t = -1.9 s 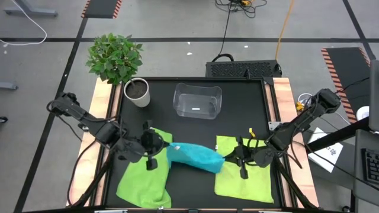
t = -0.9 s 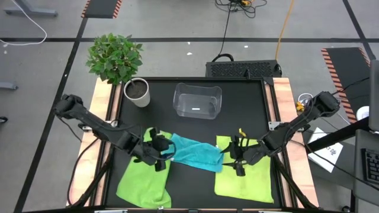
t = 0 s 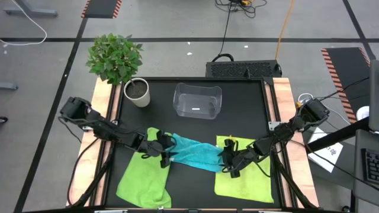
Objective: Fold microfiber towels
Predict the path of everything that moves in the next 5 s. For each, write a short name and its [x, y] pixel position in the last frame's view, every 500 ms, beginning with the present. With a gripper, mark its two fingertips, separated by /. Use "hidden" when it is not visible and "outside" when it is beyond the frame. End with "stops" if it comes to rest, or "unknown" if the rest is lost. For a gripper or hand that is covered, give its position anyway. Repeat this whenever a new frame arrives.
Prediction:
right gripper: [217, 156]/[219, 165] [216, 155]/[217, 163] [217, 165]/[218, 166] [221, 170]/[221, 171] [220, 171]/[222, 175] [220, 170]/[222, 177] [219, 166]/[221, 173] [220, 166]/[220, 169] [221, 170]/[222, 172] [223, 176]/[224, 178] [226, 172]/[226, 174]

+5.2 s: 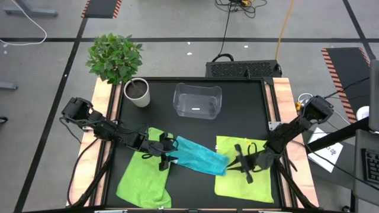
blue microfiber towel: [198, 157] [198, 157] [198, 157] [198, 157] [198, 156] [203, 160] [205, 162] stops
right gripper: [226, 167]/[227, 169] [227, 169]/[228, 172] [223, 167]/[225, 173] [218, 169]/[221, 174] [217, 165]/[219, 167] [222, 165]/[223, 167] [228, 166]/[229, 167] [230, 162]/[231, 167] [228, 166]/[230, 173] [226, 173]/[229, 179] [226, 173]/[229, 176]

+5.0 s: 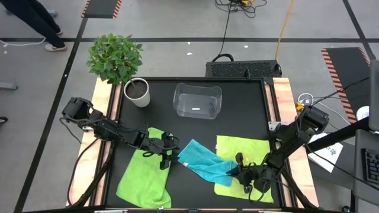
right gripper: [226, 173]/[229, 176] [227, 176]/[228, 177] [226, 176]/[229, 181] [227, 177]/[229, 180] [228, 177]/[229, 179] [229, 177]/[232, 183] [229, 177]/[232, 181] [228, 176]/[229, 177] [230, 184]/[231, 186] [229, 186]/[231, 188] [228, 188]/[231, 193]

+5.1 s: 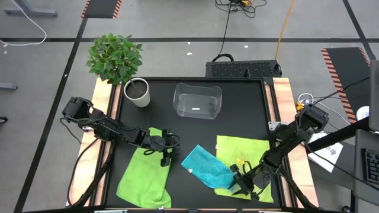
blue microfiber towel: [211, 169] [211, 169] [211, 169] [211, 169] [210, 167] [207, 162] [203, 156] [201, 153] [201, 152] [202, 150] [204, 148]
yellow microfiber towel: [243, 169] [243, 169] [243, 169] [243, 169] [243, 168] [241, 166] [240, 164] [238, 163] [238, 163] [238, 161] [239, 158]
left gripper: [180, 145]/[181, 154] [186, 140]/[186, 148] [194, 143]/[191, 149] [198, 149]/[191, 153] [197, 150]/[190, 153] [193, 144]/[188, 146] [189, 138]/[186, 140] [187, 135]/[184, 138] stops
right gripper: [227, 189]/[232, 195] [220, 167]/[222, 177] [216, 154]/[218, 164] [217, 151]/[219, 162] [217, 152]/[219, 162] [219, 153]/[221, 163] [221, 154]/[222, 164] [226, 151]/[227, 161] [229, 151]/[230, 158] [231, 147]/[232, 153] [234, 145]/[234, 149]

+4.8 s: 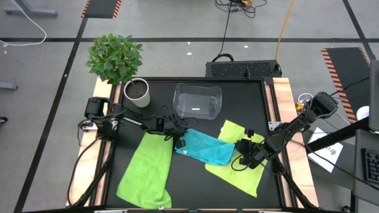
left gripper: [186, 134]/[184, 137] [186, 134]/[184, 137] [188, 133]/[184, 136] [188, 133]/[184, 135] [188, 133]/[184, 135] [189, 133]/[184, 136] [190, 134]/[184, 137] [190, 136]/[184, 140] [190, 140]/[182, 145] stops
right gripper: [235, 143]/[235, 147] [233, 149]/[233, 152] [232, 149]/[233, 156] [234, 155]/[235, 163] [230, 148]/[231, 157] [230, 150]/[232, 159] [232, 152]/[235, 160] [231, 148]/[233, 156] [229, 150]/[232, 156] [228, 150]/[230, 153] [226, 148]/[228, 151]

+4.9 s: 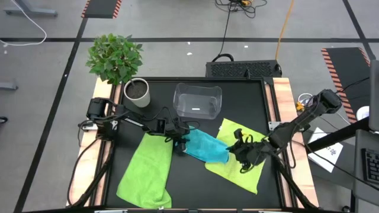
blue microfiber towel: [203, 146] [202, 146] [202, 146] [201, 145] [200, 144] [198, 143] [196, 142] stops
left gripper: [190, 140]/[182, 145] [196, 139]/[192, 146] [201, 139]/[201, 147] [204, 142]/[203, 149] [204, 143]/[204, 150] [203, 144]/[203, 151] [201, 145]/[201, 151] [200, 146]/[200, 151] [198, 146]/[198, 151] [197, 145]/[197, 150] [196, 141]/[196, 148]
right gripper: [226, 149]/[228, 151] [225, 148]/[227, 150] [225, 147]/[226, 149] [222, 144]/[224, 146] [218, 142]/[219, 144] [207, 135]/[208, 137] [196, 128]/[197, 130] [193, 126]/[194, 128] stops

